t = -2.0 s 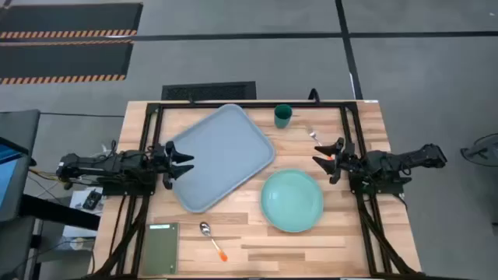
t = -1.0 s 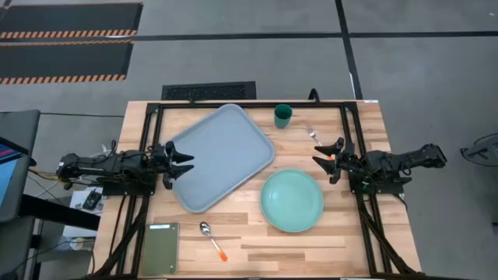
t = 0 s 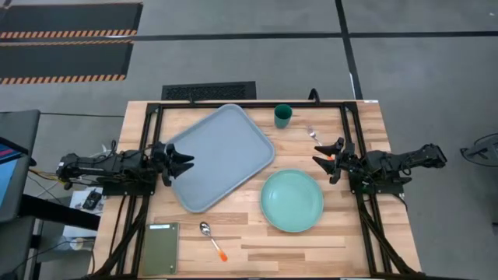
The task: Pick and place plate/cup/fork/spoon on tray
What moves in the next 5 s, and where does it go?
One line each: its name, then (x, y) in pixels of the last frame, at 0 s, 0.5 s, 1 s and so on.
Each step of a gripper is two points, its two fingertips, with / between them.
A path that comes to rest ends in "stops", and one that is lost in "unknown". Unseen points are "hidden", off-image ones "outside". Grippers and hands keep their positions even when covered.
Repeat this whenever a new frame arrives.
dark green cup: (282, 116) (282, 116) (282, 116) (282, 116) (282, 116) (282, 116) (282, 116) (283, 116) (280, 111) (271, 98) (247, 112)
robot's left gripper: (194, 159)/(194, 165) (191, 148)/(192, 150) (189, 143)/(188, 142) (172, 127)/(167, 126) (177, 119)/(177, 119) (180, 119)/(184, 118) (179, 121)/(184, 120) (178, 121)/(183, 120) (181, 123)/(186, 123) stops
robot's right gripper: (312, 157)/(314, 147) (312, 157)/(314, 148) (316, 146)/(315, 145) (336, 118)/(335, 116) (321, 89)/(332, 86) (296, 99)/(307, 97) (288, 108)/(299, 106) (287, 113)/(294, 111) (291, 111)/(292, 111) (277, 92)/(277, 92) (252, 104)/(252, 104)

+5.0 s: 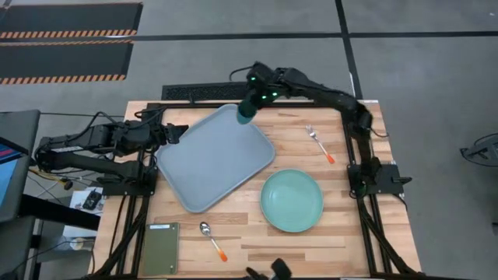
dark green cup: (247, 112) (237, 114) (233, 117) (233, 117) (235, 116) (236, 116) stops
robot's left gripper: (182, 126)/(188, 126) (182, 127)/(187, 127) (182, 128)/(188, 128) (182, 128)/(187, 128) (182, 128)/(187, 128) (182, 128)/(187, 128) (180, 127)/(186, 127) (213, 122)/(218, 122) (227, 111)/(234, 112) stops
robot's right gripper: (252, 104)/(252, 104) (242, 108)/(242, 108) (239, 110)/(239, 110) (238, 110)/(239, 110) (238, 111)/(240, 109) (236, 110)/(242, 106) (235, 95)/(243, 90) (275, 93)/(282, 86) (311, 81)/(319, 75) stops

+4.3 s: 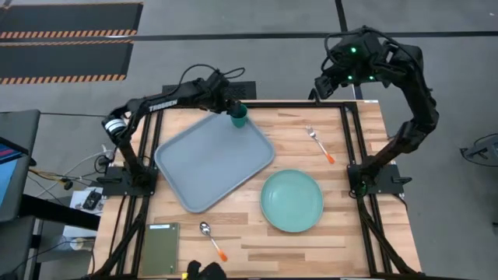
dark green cup: (239, 116) (239, 116) (239, 117) (239, 117) (232, 118) (224, 114) (221, 113) stops
robot's left gripper: (227, 109)/(235, 110) (225, 106)/(232, 107) (227, 111)/(232, 112) (230, 113)/(230, 113) (223, 111)/(223, 111) (216, 108)/(216, 108) (214, 106)/(214, 106) (212, 106)/(212, 106) (209, 105)/(215, 107) (208, 105)/(217, 108) (211, 108)/(211, 109)

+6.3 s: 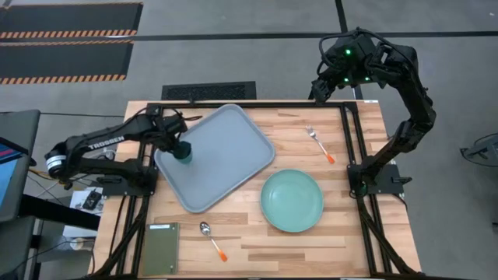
dark green cup: (183, 152) (183, 148) (184, 143) (182, 141) (179, 139) stops
robot's left gripper: (173, 148)/(173, 148) (173, 144)/(173, 144) (174, 138)/(174, 138) (170, 137)/(170, 137) (168, 136)/(168, 136) (165, 135)/(168, 136) (165, 134)/(176, 135) (170, 125)/(181, 126) (169, 124)/(180, 124) (175, 119)/(183, 119) (176, 119)/(185, 118)
robot's right gripper: (311, 84)/(319, 77) (311, 84)/(319, 77) (311, 84)/(319, 77) (311, 84)/(319, 77) (311, 84)/(319, 77) (311, 84)/(319, 77) (311, 84)/(319, 77) (308, 88)/(316, 81) (313, 141)/(321, 134) (325, 166)/(333, 163) (319, 179)/(327, 176)

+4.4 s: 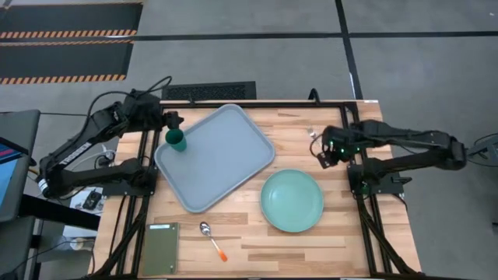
mint green plate: (292, 201) (292, 201) (292, 201) (291, 201) (291, 201) (292, 201) (293, 201) (288, 198) (281, 183) (271, 164) (266, 152)
robot's left gripper: (174, 120)/(183, 119) (176, 119)/(185, 119) (176, 118)/(185, 118) (176, 118)/(185, 118) (176, 119)/(185, 118) (176, 118)/(185, 118) (176, 118)/(185, 118) (180, 121)/(188, 121) (190, 120)/(197, 122) (212, 115)/(219, 121) (228, 121)/(234, 128)
robot's right gripper: (326, 163)/(334, 160) (318, 178)/(326, 175) (318, 181)/(326, 178) (316, 180)/(323, 177) (315, 184)/(322, 181) (315, 185)/(322, 181) (315, 189)/(318, 188) (310, 183)/(311, 183) (305, 167)/(305, 167) (297, 146)/(297, 146) (293, 139)/(293, 139)

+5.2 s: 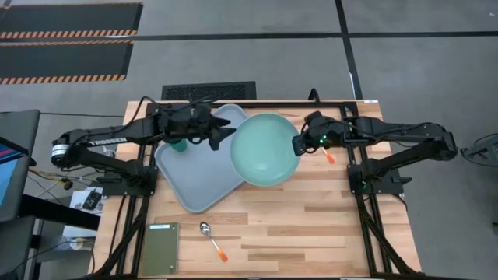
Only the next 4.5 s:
mint green plate: (265, 149) (262, 148) (260, 148) (255, 150) (236, 164) (224, 181) (233, 174) (230, 173) stops
robot's left gripper: (231, 122)/(236, 129) (235, 130)/(239, 135) (235, 132)/(235, 132) (229, 135)/(230, 135) (211, 148)/(211, 148) (200, 165)/(200, 165) (207, 159)/(207, 159) (206, 158)/(206, 158) stops
robot's right gripper: (294, 138)/(294, 138) (291, 135)/(291, 135) (290, 135)/(290, 135) (285, 133)/(293, 128) (291, 123)/(299, 117) (293, 124)/(301, 119) (268, 137)/(276, 131) (258, 151)/(264, 145) (258, 142)/(264, 136) (252, 159)/(258, 152)

